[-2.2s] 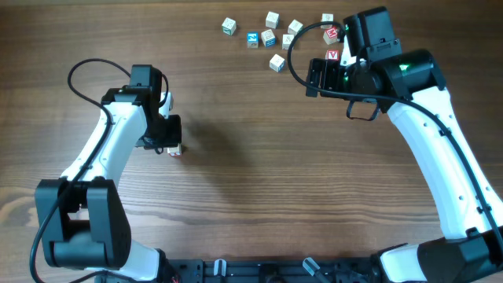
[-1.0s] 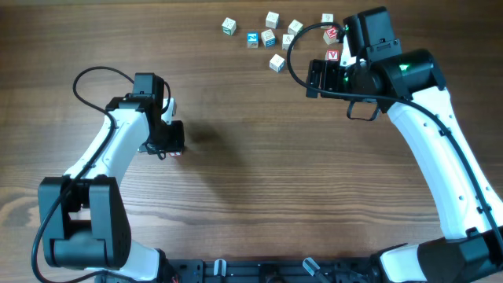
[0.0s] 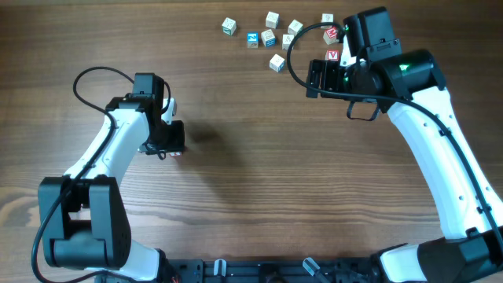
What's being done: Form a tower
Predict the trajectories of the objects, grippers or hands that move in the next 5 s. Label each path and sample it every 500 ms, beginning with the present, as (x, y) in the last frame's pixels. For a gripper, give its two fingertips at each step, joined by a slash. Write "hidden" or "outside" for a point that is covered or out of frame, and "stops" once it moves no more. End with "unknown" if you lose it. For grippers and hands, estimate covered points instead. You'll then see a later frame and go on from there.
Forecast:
robot's left gripper: (167, 148)/(181, 147) (156, 149)/(192, 146) (162, 155)/(185, 149) (158, 157)/(190, 148) (145, 135)/(182, 118) (152, 157)/(178, 136) (159, 155)/(176, 141) (163, 146)/(170, 141) stops

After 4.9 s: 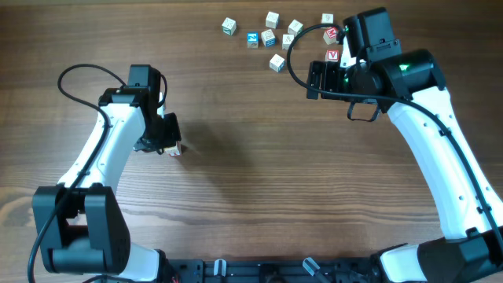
robot's left gripper: (163, 145)/(171, 143) (167, 145)/(175, 144) (164, 146)/(177, 144) (152, 145)/(189, 141) (153, 142)/(190, 138) (161, 151)/(189, 148) (167, 152)/(184, 150) (169, 152)/(180, 151) (160, 153)/(188, 150) (153, 137)/(191, 129) (83, 161)/(109, 122)
robot's right gripper: (309, 83)/(351, 86) (309, 83)/(351, 86) (309, 83)/(351, 86) (309, 83)/(351, 86) (309, 83)/(351, 86) (309, 84)/(351, 86) (308, 85)/(351, 87) (309, 86)/(351, 89) (309, 86)/(351, 88) (308, 84)/(350, 85) (259, 100)/(285, 75)

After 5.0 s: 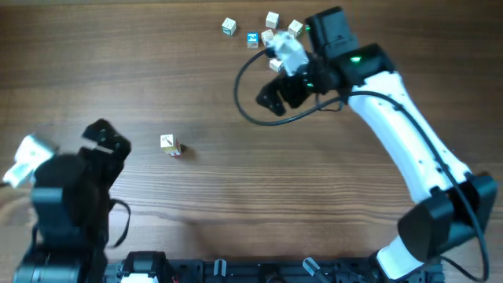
robot's left gripper: (83, 161)/(109, 122) (18, 235)/(35, 186) (14, 251)/(34, 199) stops
robot's right gripper: (259, 100)/(285, 75) (168, 105)/(183, 66) (166, 152)/(168, 112) (169, 157)/(169, 120) (171, 157)/(171, 123) (172, 158)/(172, 125) (174, 154)/(175, 122) (176, 152)/(177, 119) (183, 156)/(184, 123) (213, 100)/(227, 71) (205, 130)/(205, 130)

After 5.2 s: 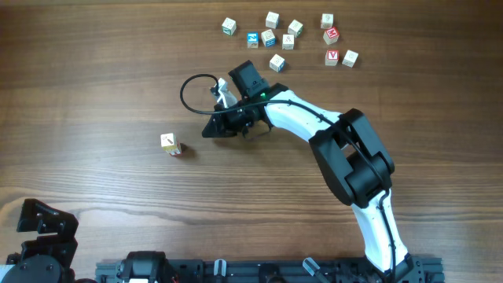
robot's left gripper: (14, 252)/(33, 200) (14, 252)/(33, 200) (14, 252)/(33, 200) (14, 252)/(33, 200) (14, 252)/(33, 200) (13, 249)/(32, 197) (51, 241)/(100, 223) (76, 275)/(123, 255) (76, 275)/(123, 255) (76, 275)/(123, 255) (73, 257)/(120, 239)
robot's right gripper: (204, 135)/(204, 135) (187, 147)/(187, 147) (187, 149)/(187, 149) (182, 152)/(182, 152) (204, 146)/(204, 146) (316, 82)/(316, 83) (437, 132)/(494, 148) (439, 209)/(481, 237) (378, 142)/(431, 130) (377, 141)/(416, 145) (377, 141)/(416, 145)

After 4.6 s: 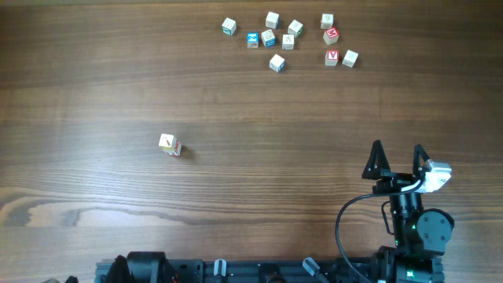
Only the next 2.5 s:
robot's left gripper: (76, 275)/(123, 255) (85, 210)/(131, 195) (123, 154)/(166, 150) stops
robot's right gripper: (377, 141)/(416, 145) (378, 141)/(416, 145) (378, 141)/(416, 145) (378, 141)/(416, 145) (362, 145)/(404, 141) (359, 146)/(403, 141)

